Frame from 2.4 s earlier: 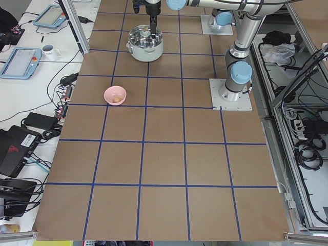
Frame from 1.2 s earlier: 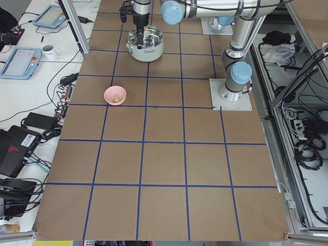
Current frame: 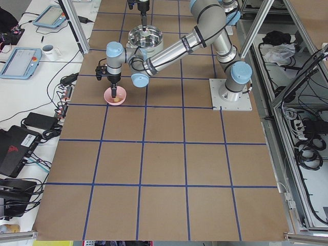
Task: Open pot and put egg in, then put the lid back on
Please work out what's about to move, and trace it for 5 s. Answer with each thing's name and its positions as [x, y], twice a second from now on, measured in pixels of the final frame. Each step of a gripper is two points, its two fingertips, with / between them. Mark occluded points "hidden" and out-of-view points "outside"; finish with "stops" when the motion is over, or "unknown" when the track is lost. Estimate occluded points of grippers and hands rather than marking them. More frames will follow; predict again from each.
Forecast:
brown egg: [117, 99] [117, 99] [117, 99] [117, 99] [117, 99] [117, 99] [121, 80] [126, 56] [137, 43] [147, 38] [149, 44]
robot's left gripper: [114, 97]/[114, 86] [115, 101]/[115, 91] [116, 103]/[116, 93] [117, 102]/[117, 91] [117, 102]/[117, 93] [117, 100]/[117, 93] [119, 90]/[119, 83] [124, 60]/[123, 54] [138, 38]/[137, 32] [147, 40]/[146, 35] [149, 45]/[148, 40]
robot's right gripper: [145, 31]/[144, 25] [146, 34]/[145, 27] [147, 34]/[146, 28] [147, 35]/[146, 28] [147, 35]/[146, 29] [147, 34]/[146, 31] [146, 25]/[145, 22] [146, 3]/outside outside outside outside

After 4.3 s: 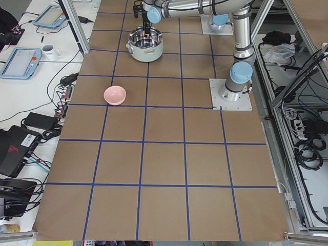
brown egg: [147, 35] [149, 42] stops
glass pot lid: hidden hidden hidden hidden hidden hidden hidden [148, 14] [147, 19] [147, 26] [146, 31]
robot's left gripper: [146, 38]/[144, 32] [148, 44]/[147, 39] [149, 46]/[147, 41] [148, 46]/[147, 41] [148, 43]/[146, 36] [150, 32]/[148, 24] [160, 29]/[158, 20] [157, 32]/[155, 23] [156, 36]/[156, 27] [155, 34]/[156, 25] [154, 34]/[156, 25]
robot's right gripper: outside outside outside outside outside outside outside [150, 6]/[148, 2] [150, 17]/[149, 13] [149, 28]/[147, 24] [147, 32]/[146, 28]

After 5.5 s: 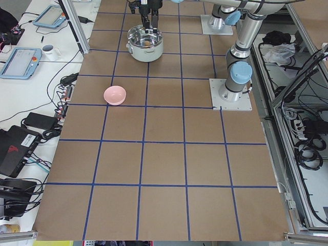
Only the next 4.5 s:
robot's right gripper: [147, 34]/[145, 30] [147, 35]/[146, 31] [148, 35]/[146, 32] [148, 36]/[146, 32] [149, 35]/[145, 29] [149, 32]/[146, 25] [148, 17]/[145, 11] [146, 2]/outside outside outside

